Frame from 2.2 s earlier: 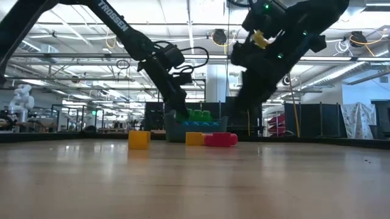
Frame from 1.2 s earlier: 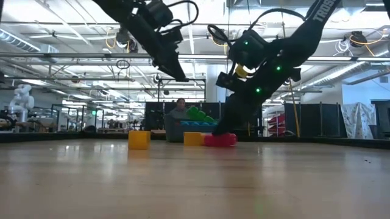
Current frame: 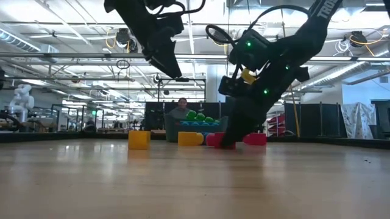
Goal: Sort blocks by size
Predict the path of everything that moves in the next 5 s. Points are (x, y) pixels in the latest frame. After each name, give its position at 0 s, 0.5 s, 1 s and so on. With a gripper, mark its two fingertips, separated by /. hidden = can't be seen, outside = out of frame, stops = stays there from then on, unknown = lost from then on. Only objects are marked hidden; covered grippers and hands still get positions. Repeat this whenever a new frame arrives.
robot's left gripper: (176, 77)/(181, 76) (174, 78)/(180, 77) (168, 107)/(174, 106) (178, 98)/(185, 95) (179, 97)/(186, 93) (179, 97)/(186, 94) (179, 98)/(186, 94) (179, 98)/(185, 94) (176, 100)/(182, 96) (172, 104)/(178, 101) (172, 105)/(177, 102)
robot's right gripper: (222, 146)/(223, 144) (226, 137)/(227, 136) (310, 78)/(306, 84) outside outside outside (353, 50)/(349, 63) (284, 83)/(288, 83) (255, 112)/(258, 109) (252, 135)/(258, 132) (252, 144)/(255, 142)

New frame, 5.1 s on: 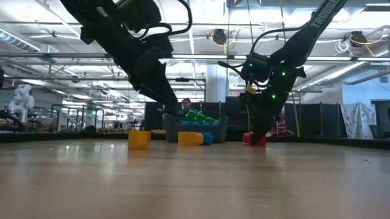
small red block: (255, 139) (270, 128) (306, 96) hidden hidden hidden hidden hidden hidden hidden hidden
small yellow block: (191, 139) (191, 139) (191, 139) (191, 139) (191, 139) (190, 139) (190, 139) (190, 139) (193, 139) (203, 140) (214, 141)
robot's left gripper: (172, 105)/(177, 102) (172, 104)/(177, 102) (172, 104)/(177, 101) (172, 104)/(177, 101) (175, 101)/(181, 98) (176, 100)/(182, 96) (187, 98)/(195, 95) (186, 127)/(195, 130) (191, 144)/(197, 146) (205, 141)/(207, 141) (223, 128)/(223, 127)
robot's right gripper: (253, 144)/(255, 142) (268, 135)/(269, 134) (306, 102)/(306, 104) (388, 60)/(378, 71) outside outside outside outside/(379, 27) (382, 1)/(362, 30) (312, 60)/(308, 67) (251, 95)/(250, 95)

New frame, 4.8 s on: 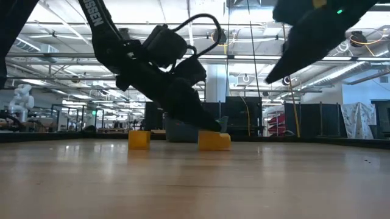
small yellow block: (214, 141) (214, 142) (214, 142) (218, 141) (303, 79) hidden hidden hidden hidden hidden hidden
robot's left gripper: (220, 131)/(220, 130) (211, 126)/(209, 122) (195, 99)/(198, 96) (192, 101)/(196, 97) (188, 104)/(192, 101) (193, 99)/(197, 95) (193, 99)/(197, 95) (193, 99)/(197, 95) (195, 97)/(200, 92) (196, 96)/(202, 90) (196, 95)/(202, 88)
robot's right gripper: (269, 81)/(267, 82) (228, 120)/(228, 117) (212, 146)/(211, 143) (215, 143)/(214, 142) (304, 81)/(297, 87) outside outside outside outside outside/(387, 61) (320, 48)/(312, 60)

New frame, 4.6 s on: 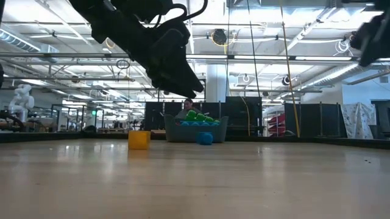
small blue block: (205, 139) (205, 139) (205, 139) (205, 139) (204, 138) (201, 138) (199, 139) (211, 140) (230, 134) (247, 123) (265, 112)
robot's left gripper: (196, 96)/(203, 89) (196, 95)/(202, 88) (181, 107)/(187, 103) (163, 115)/(168, 118) (145, 133)/(148, 140) (146, 133)/(149, 139) (146, 133)/(150, 139) (147, 132)/(151, 138) (151, 127)/(156, 132) (152, 119)/(156, 121) (151, 117)/(156, 120)
robot's right gripper: (382, 44)/(365, 63) (306, 48)/(300, 59) (242, 84)/(247, 85) (200, 103)/(209, 106) (191, 127)/(201, 128) (191, 135)/(201, 134) (193, 142)/(195, 142) (214, 124)/(214, 124) (210, 133)/(216, 129) (212, 148)/(216, 145) (241, 125)/(241, 127)

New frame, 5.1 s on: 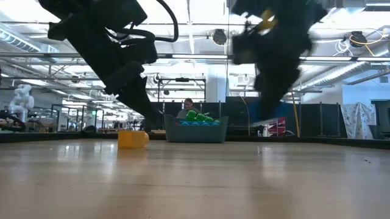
small yellow block: (133, 139) (133, 139) (133, 139) (133, 139) (133, 139) (133, 139) (133, 139) (152, 141) (165, 141) (165, 141) (178, 130)
small blue block: (268, 110) (367, 54) hidden hidden hidden hidden hidden hidden hidden hidden hidden
robot's left gripper: (152, 117)/(156, 119) (156, 113)/(162, 114) (160, 111)/(167, 110) (161, 110)/(167, 110) (158, 111)/(166, 107) (135, 124)/(145, 124) (132, 126)/(143, 126) (151, 142)/(160, 142) (161, 114)/(162, 106) (136, 87)/(135, 80) (133, 87)/(133, 79)
robot's right gripper: (260, 118)/(258, 121) outside outside outside outside (347, 51)/(327, 60) (266, 56)/(260, 60) (242, 83)/(239, 81) (194, 102)/(194, 102) (153, 127)/(163, 126) (158, 144)/(164, 142)

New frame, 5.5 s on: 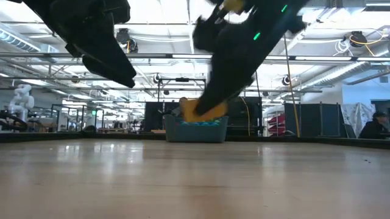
small yellow block: (204, 110) (312, 24) hidden hidden hidden hidden hidden hidden hidden hidden hidden
robot's left gripper: (134, 86)/(134, 76) (139, 78)/(143, 60) (142, 75)/(143, 61) (149, 79)/(153, 68) (150, 80)/(156, 71) (147, 53)/(149, 35) (146, 25)/(146, 4) (143, 33)/(145, 15) (135, 46)/(136, 35) (137, 44)/(138, 42) (131, 56)/(131, 56)
robot's right gripper: (196, 113)/(197, 115) (303, 19)/(294, 31) outside outside outside outside (314, 3)/(313, 4) outside outside (255, 20)/(255, 20) (270, 28)/(270, 28)

